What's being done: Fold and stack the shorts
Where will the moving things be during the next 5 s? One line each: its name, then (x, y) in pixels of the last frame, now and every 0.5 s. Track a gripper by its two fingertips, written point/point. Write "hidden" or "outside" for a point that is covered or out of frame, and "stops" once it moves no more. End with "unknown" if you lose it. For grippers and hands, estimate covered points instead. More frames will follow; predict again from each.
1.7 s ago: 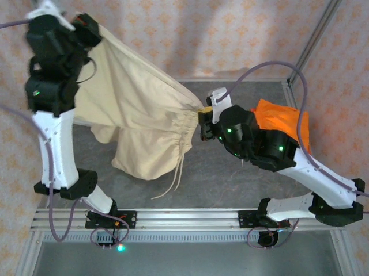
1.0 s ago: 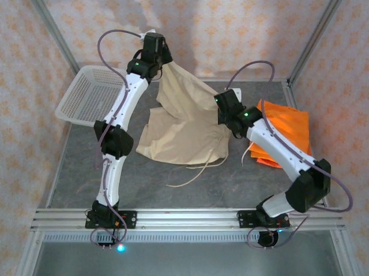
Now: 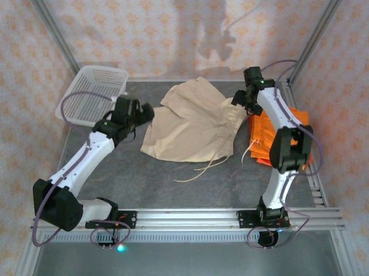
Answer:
beige drawstring shorts: (194, 122) (194, 122) (194, 122) (189, 125) (179, 132) (179, 133) (179, 131) (176, 124) (180, 137) (182, 144) (180, 140)
robot's left gripper: (128, 119)/(147, 109) (133, 152)/(144, 144) (143, 151)/(145, 150) (131, 137)/(131, 137) (125, 170)/(125, 170) (125, 169)/(125, 169) (125, 166)/(125, 166) (118, 132)/(118, 132) (126, 170)/(126, 170) (130, 177)/(130, 177) (127, 163)/(127, 163)
robot's right gripper: (237, 104)/(253, 111) (216, 134)/(232, 140) (219, 141)/(234, 148) (220, 146)/(235, 153) (209, 158)/(222, 162) (208, 166)/(216, 168) (212, 167)/(214, 167) (216, 140)/(216, 140) (225, 174)/(225, 174) (224, 180)/(224, 180) (221, 174)/(221, 174)

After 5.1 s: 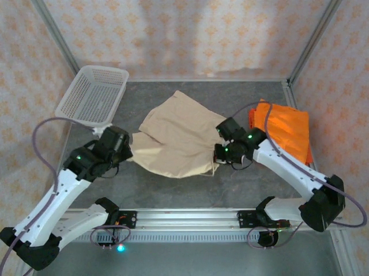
beige drawstring shorts: (179, 137) (175, 131) (180, 128) (186, 124) (187, 122) (188, 122) (189, 122) (192, 123) (185, 132) stops
robot's left gripper: (123, 149)/(123, 149) (118, 120)/(118, 120) (143, 89)/(143, 89) (165, 76)/(165, 76) (165, 78)/(166, 78) (149, 72)/(168, 66) (152, 119)/(169, 111) (147, 135)/(164, 128) (135, 149)/(152, 141) (138, 138)/(154, 126) (146, 145)/(161, 134)
robot's right gripper: (218, 161)/(218, 161) (222, 155)/(222, 155) (228, 150)/(228, 150) (229, 147)/(229, 147) (233, 125)/(238, 132) (226, 97)/(235, 112) (206, 116)/(216, 129) (215, 118)/(226, 131) (209, 121)/(222, 134) (200, 125)/(214, 138) (202, 141)/(216, 153)

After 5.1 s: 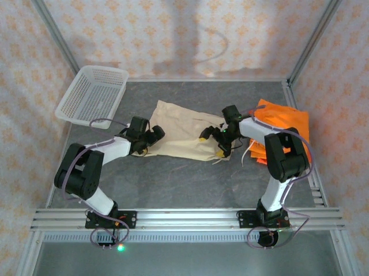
beige drawstring shorts: (184, 134) (176, 145) (176, 147) (176, 147) (177, 146) (176, 146) (180, 145) (192, 142) (216, 139) (220, 137) (210, 141)
robot's left gripper: (146, 145)/(161, 134) (135, 163)/(149, 151) (131, 149)/(144, 136) (143, 156)/(157, 145) (144, 157)/(158, 147) (144, 158)/(157, 147) (143, 158)/(157, 148) (136, 152)/(150, 142) (135, 155)/(150, 144) (135, 157)/(150, 147) (135, 159)/(150, 149)
robot's right gripper: (202, 141)/(216, 154) (201, 150)/(216, 161) (210, 130)/(227, 140) (222, 132)/(240, 140) (216, 141)/(230, 144) (215, 146)/(225, 148) (217, 144)/(218, 145) (231, 133)/(232, 133) (251, 115)/(252, 114) (236, 107)/(237, 106) (195, 141)/(202, 135)

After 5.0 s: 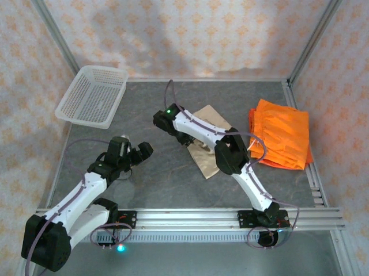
beige drawstring shorts: (210, 141) (210, 142) (210, 144) (207, 146) (203, 150) (198, 154) stops
robot's left gripper: (135, 159)/(150, 149) (140, 146)/(153, 135) (176, 130)/(183, 123) (194, 127)/(194, 127) (190, 135)/(190, 135) (186, 133)/(186, 133) (171, 114)/(183, 108) (181, 150)/(197, 144) (182, 156)/(198, 150) stops
robot's right gripper: (195, 140)/(202, 134) (192, 127)/(209, 127) (202, 137)/(206, 138) (203, 147)/(203, 147) (198, 157)/(198, 157) (185, 160)/(185, 160) (201, 136)/(218, 143) (218, 138)/(236, 144) (211, 142)/(228, 147) (208, 145)/(220, 149) (204, 145)/(210, 148)

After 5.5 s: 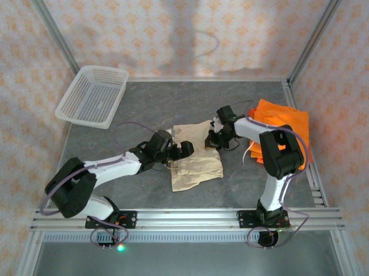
beige drawstring shorts: (196, 155) (222, 144) (240, 137) (258, 130) (269, 126) (277, 124) (274, 129) (277, 129) (279, 129) (281, 128) (283, 126)
robot's left gripper: (176, 154)/(192, 149) (173, 150)/(189, 145) (173, 150)/(189, 145) (172, 151)/(188, 146) (172, 151)/(188, 147) (171, 151)/(187, 146) (169, 152)/(185, 146) (169, 152)/(185, 147) (167, 154)/(183, 148) stops
robot's right gripper: (206, 147)/(207, 148) (231, 131)/(232, 131) (242, 115)/(243, 115) (259, 105)/(260, 105) (281, 103)/(282, 103) (293, 102)/(299, 99) (289, 101)/(313, 101) (241, 129)/(261, 120) (239, 139)/(249, 130) (249, 133)/(249, 133) (262, 126)/(262, 126)

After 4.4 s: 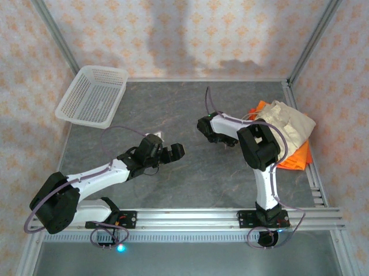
beige drawstring shorts: (281, 129) (282, 126) (283, 128) (278, 133) (273, 137) (272, 138) (272, 138) (272, 137) stops
robot's left gripper: (166, 155)/(182, 150) (166, 155)/(182, 150) (166, 155)/(182, 150) (165, 155)/(181, 149) (165, 155)/(181, 149) (163, 155)/(180, 149) (135, 138)/(155, 134) (98, 143)/(121, 136) (93, 145)/(113, 136) (102, 136)/(123, 130) (105, 130)/(126, 126)
robot's right gripper: (246, 135)/(247, 133) (259, 126)/(259, 126) (267, 134)/(268, 133) (234, 135)/(257, 134) (245, 117)/(261, 128) (239, 137)/(253, 148) (249, 112)/(266, 123) (253, 123)/(272, 130) (250, 124)/(269, 129) stops

